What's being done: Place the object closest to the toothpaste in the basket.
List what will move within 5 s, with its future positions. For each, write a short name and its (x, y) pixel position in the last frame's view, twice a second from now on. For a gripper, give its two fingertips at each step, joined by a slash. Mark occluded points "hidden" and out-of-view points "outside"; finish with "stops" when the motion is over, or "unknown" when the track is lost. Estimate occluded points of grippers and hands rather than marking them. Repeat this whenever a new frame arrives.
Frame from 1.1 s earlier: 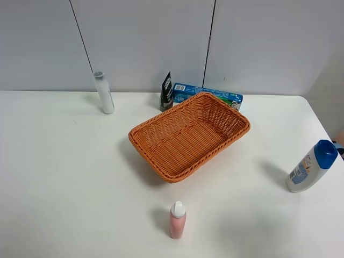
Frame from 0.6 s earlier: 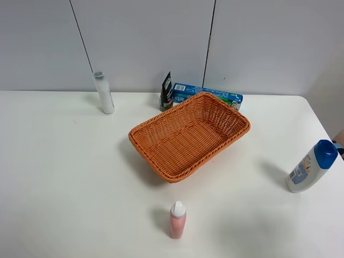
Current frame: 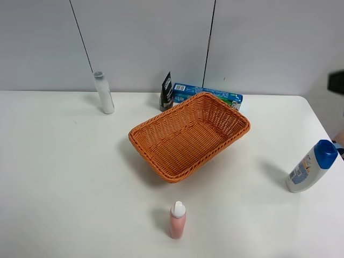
black tube: (167, 94) (167, 94) (167, 94) (167, 94) (167, 94) (164, 94) (167, 78) (174, 55) (181, 47) (192, 89) (201, 123)
black robot gripper: outside outside (153, 63)/(188, 70) (151, 78)/(183, 86) (149, 83)/(180, 91) (157, 87)/(172, 91) (167, 72)/(173, 74) (174, 46)/(182, 49) (181, 37)/(190, 40) (190, 79)/(199, 82) (196, 101)/(207, 103)

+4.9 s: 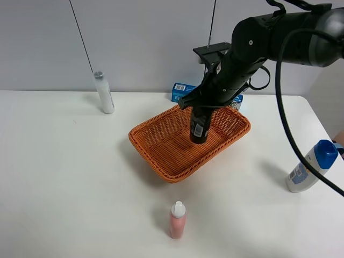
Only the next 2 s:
black tube: (201, 120) (201, 132) stops
black robot gripper: (196, 112)/(205, 114) (195, 69)/(210, 68) outside outside outside

